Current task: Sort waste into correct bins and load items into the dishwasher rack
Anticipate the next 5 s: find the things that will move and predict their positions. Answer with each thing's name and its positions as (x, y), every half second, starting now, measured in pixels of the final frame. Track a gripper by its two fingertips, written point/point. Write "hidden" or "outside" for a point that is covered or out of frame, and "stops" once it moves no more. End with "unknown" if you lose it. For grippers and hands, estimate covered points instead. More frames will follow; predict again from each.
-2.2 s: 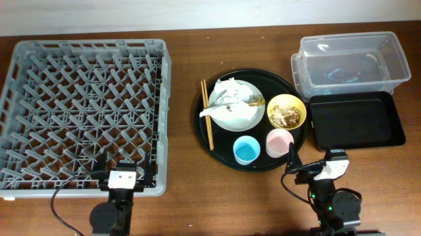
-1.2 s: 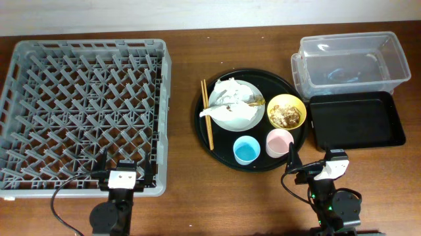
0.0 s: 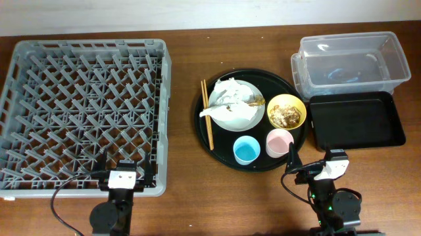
crumpled white napkin: (230, 100) (230, 100) (230, 100) (230, 100) (230, 100) (229, 101) (229, 101) (229, 102) (231, 108) (264, 64) (337, 59)
robot's left gripper: (106, 150)/(143, 151) (106, 149)/(143, 150) (114, 146)/(151, 151) (117, 124)/(153, 131) (158, 81)/(190, 97) (175, 79)/(204, 95) (106, 80)/(141, 78) (101, 85)/(135, 81) stops
robot's right gripper: (292, 143)/(325, 141) (292, 143)/(325, 141) (295, 141)/(329, 138) (300, 143)/(338, 138) (305, 109)/(346, 106) (278, 77)/(310, 74) (231, 89)/(251, 95) (228, 95)/(251, 107) (238, 107)/(238, 107) (277, 54)/(277, 54) (356, 49)/(356, 49)

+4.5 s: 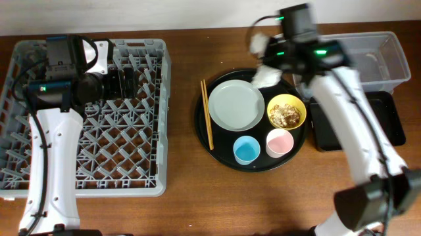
crumpled white napkin: (264, 64) (337, 59) (332, 69) (331, 73) stops
yellow bowl: (287, 111) (287, 111) (287, 111) (287, 111) (287, 112) (288, 111) (306, 108) (328, 104) (347, 99) (353, 95) (353, 95)
food scraps: (285, 116) (285, 116) (285, 116) (285, 116) (285, 116) (287, 115) (307, 115) (332, 116) (350, 123) stops
robot's right gripper: (277, 54)/(277, 54) (356, 49)/(356, 49) (346, 34)/(361, 53) (278, 72)/(295, 73) (264, 107)/(273, 106) (269, 110)/(272, 110) (278, 94)/(279, 94) (340, 92)/(340, 92) (355, 98)/(355, 98) (357, 94)/(357, 94) (358, 94)/(358, 94)

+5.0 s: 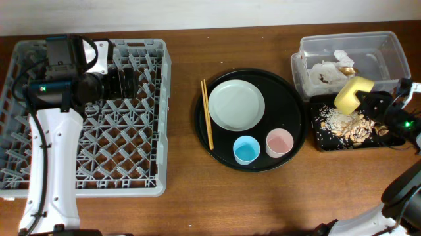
yellow bowl: (353, 95) (347, 110) (319, 89) (295, 106) (287, 109) stops
robot's left gripper: (101, 85)/(135, 82) (101, 85)/(135, 82) (101, 85)/(135, 82) (101, 85)/(135, 82) (101, 85)/(135, 82) (103, 85)/(137, 81) (221, 91)/(243, 111) (251, 103)/(261, 119) (203, 101)/(216, 103) (212, 89)/(223, 96) (215, 85)/(225, 92)
robot's right gripper: (358, 94)/(358, 94) (350, 107)/(350, 107) (329, 92)/(329, 92) (274, 109)/(275, 109) (264, 96)/(278, 94) (257, 95)/(271, 94) (318, 83)/(336, 88) (319, 85)/(338, 91) (320, 86)/(339, 91) stops

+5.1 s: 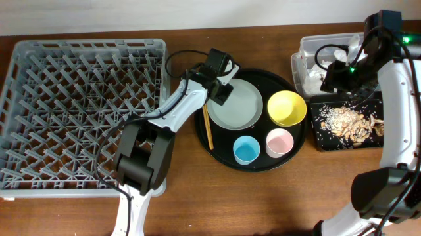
grey plate: (235, 104) (237, 106) (238, 107) (240, 108) (241, 94) (195, 72) (148, 60) (126, 55) (125, 56) (107, 54) (109, 61)
robot's left gripper: (214, 85)/(224, 91) (207, 90)/(217, 95) (209, 92)/(219, 97) (213, 100)/(215, 101) (221, 81)/(221, 81) (176, 50)/(176, 50) (65, 31)/(65, 31) (98, 32)/(98, 32) (102, 35)/(102, 35) (88, 32)/(88, 32) (102, 35)/(102, 35)
robot's right gripper: (321, 89)/(340, 94) (321, 89)/(340, 94) (321, 89)/(340, 94) (321, 90)/(340, 95) (321, 90)/(340, 95) (320, 90)/(341, 95) (320, 90)/(342, 96) (315, 90)/(346, 98) stops

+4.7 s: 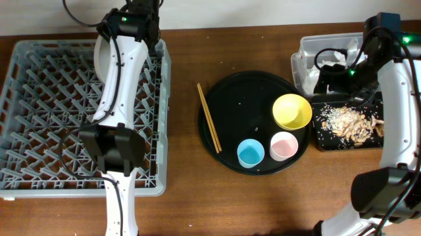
grey plate: (111, 57) (109, 63) (110, 83) (110, 87) stops
wooden chopstick: (208, 119) (208, 119) (208, 119) (208, 119) (208, 119) (208, 119) (214, 119) (219, 118) (220, 108) (177, 91) (141, 84)
wooden chopstick: (210, 117) (210, 117) (210, 117) (210, 117) (210, 117) (210, 117) (217, 116) (222, 115) (222, 106) (179, 89) (143, 83)
robot's left gripper: (101, 34)/(101, 34) (95, 41)/(95, 41) (85, 36)/(116, 54) (175, 81)/(209, 86) (209, 120)/(236, 121) (208, 125)/(234, 123) (210, 123)/(231, 120) (218, 121)/(220, 120) (222, 115)/(223, 115) (149, 83)/(150, 83) (129, 85)/(145, 86)

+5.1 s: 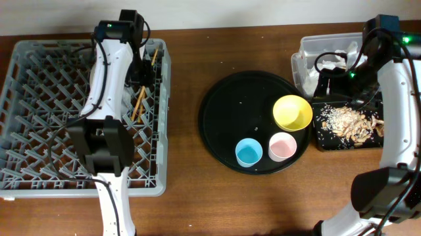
blue cup: (249, 153) (249, 153) (249, 153) (249, 153) (249, 153) (249, 153) (240, 146) (224, 126) (224, 125) (224, 125) (235, 82)
robot's left gripper: (124, 85)/(145, 86) (151, 76)/(174, 77) (191, 85)/(214, 92) (207, 114)/(227, 125) (210, 121)/(221, 127) (230, 137)/(240, 143) (230, 139)/(235, 142) (213, 119)/(213, 119) (200, 110)/(214, 117) (145, 73)/(165, 73) (171, 75)/(189, 74)
robot's right gripper: (315, 96)/(349, 104) (315, 96)/(349, 104) (316, 99)/(351, 108) (323, 107)/(359, 118) (321, 108)/(355, 119) (321, 108)/(355, 119) (321, 108)/(355, 119) (321, 108)/(355, 118) (302, 98)/(333, 107) (229, 119)/(240, 119) (254, 78)/(255, 78)

